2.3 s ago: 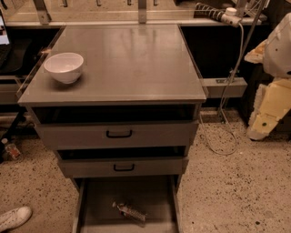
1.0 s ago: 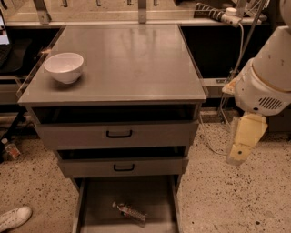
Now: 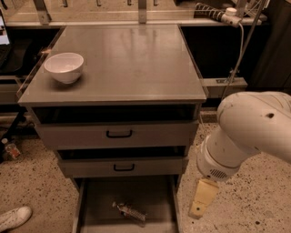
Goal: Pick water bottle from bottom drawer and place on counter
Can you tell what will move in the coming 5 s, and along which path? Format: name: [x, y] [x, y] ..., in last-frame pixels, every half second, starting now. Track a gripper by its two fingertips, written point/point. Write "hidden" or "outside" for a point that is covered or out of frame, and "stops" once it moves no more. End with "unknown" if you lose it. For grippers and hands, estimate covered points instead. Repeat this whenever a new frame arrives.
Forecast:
robot gripper with yellow fingers: [194, 217]/[198, 149] [188, 220]/[194, 155] [173, 229]/[183, 169] [154, 229]/[168, 178] [145, 230]/[161, 184] [141, 231]/[156, 192] [138, 231]/[155, 200] [137, 231]/[154, 196] [135, 231]/[153, 198] [133, 231]/[151, 199] [131, 231]/[149, 200]

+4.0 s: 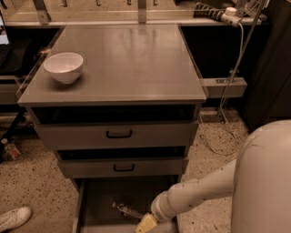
robot gripper with yellow fingers: [135, 231]/[153, 198] [133, 231]/[151, 199] [131, 231]/[149, 200] [128, 231]/[147, 200] [123, 231]/[144, 200] [120, 231]/[140, 200] [118, 231]/[138, 201] [117, 228]/[137, 199] [119, 228]/[137, 200] [120, 227]/[137, 202] [122, 220]/[135, 203]

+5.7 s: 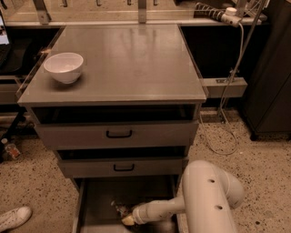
clear plastic water bottle: [127, 214] [130, 211] [133, 209] [137, 206] [142, 205] [149, 205] [159, 204] [159, 204] [161, 203] [166, 197] [168, 193]
robot gripper with yellow fingers: [123, 222]/[132, 209] [125, 218]/[134, 206] [128, 214]/[137, 204] [131, 212]/[140, 202] [136, 211]/[146, 201] [142, 210]/[153, 200] [152, 210]/[164, 199] [152, 209]/[164, 198] [154, 207]/[166, 197] [157, 202]/[172, 191] [159, 198]/[175, 187]

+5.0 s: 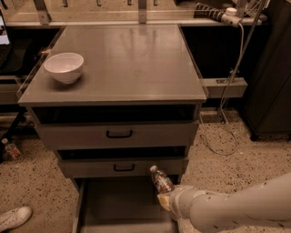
clear plastic water bottle: [168, 193] [170, 185] [171, 178] [175, 171] [184, 165] [193, 158] [199, 151] [198, 147] [194, 137] [188, 124] [182, 111]
robot gripper with yellow fingers: [159, 198]/[175, 187] [160, 191]/[177, 179] [162, 184]/[179, 171] [165, 177]/[184, 164] [173, 171]/[193, 158] [181, 165]/[203, 152] [186, 158]/[208, 142] [186, 154]/[208, 138] [182, 144]/[204, 128] [176, 132]/[197, 115] [170, 120]/[191, 102]

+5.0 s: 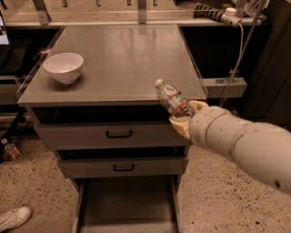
clear plastic water bottle: [182, 111] [178, 96] [171, 81] [161, 66] [146, 58] [135, 62] [128, 69] [127, 75] stops
robot gripper with yellow fingers: [170, 120]/[191, 102] [168, 105]/[187, 88] [163, 90]/[180, 73] [155, 76]/[169, 60] [141, 68]/[153, 52] [130, 71]/[141, 56] [124, 78]/[135, 62] [123, 83]/[133, 67] [122, 84]/[133, 69] stops

